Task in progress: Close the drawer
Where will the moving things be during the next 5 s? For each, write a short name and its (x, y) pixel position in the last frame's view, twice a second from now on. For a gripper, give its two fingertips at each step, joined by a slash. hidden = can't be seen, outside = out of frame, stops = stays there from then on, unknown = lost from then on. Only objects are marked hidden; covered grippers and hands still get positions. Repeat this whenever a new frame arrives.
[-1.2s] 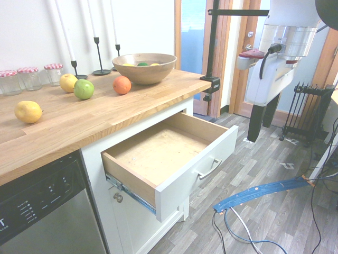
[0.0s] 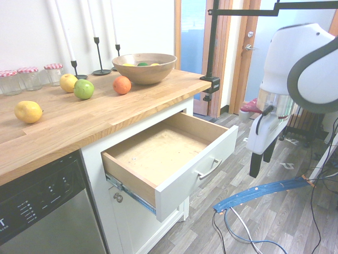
white wooden drawer: (169, 160) (169, 160) (169, 160) (169, 160) (169, 160) (169, 160) (169, 160) (169, 160) (167, 159) (164, 157) (159, 154)
robot gripper: (253, 177)/(266, 161) (247, 193)/(258, 177) (237, 196)/(248, 180) (233, 194)/(244, 180) (234, 192)/(243, 182) (234, 190)/(241, 184) (232, 184)/(236, 182) (226, 178)/(228, 177) (218, 175)/(221, 174) (210, 171)/(213, 170) (201, 165)/(204, 164)

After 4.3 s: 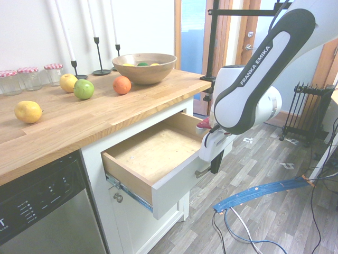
white wooden drawer: (166, 158) (161, 155) (155, 152) (150, 149) (145, 146) (141, 144) stops
robot gripper: (213, 173)/(216, 172) (205, 167)/(207, 166) (196, 162)/(199, 161) (188, 157)/(190, 156) (179, 154)/(181, 153) (172, 151)/(175, 150) (169, 150)/(172, 149) (169, 150)/(171, 149) (171, 152)/(175, 150) (185, 156)/(193, 151) (212, 160)/(224, 149)

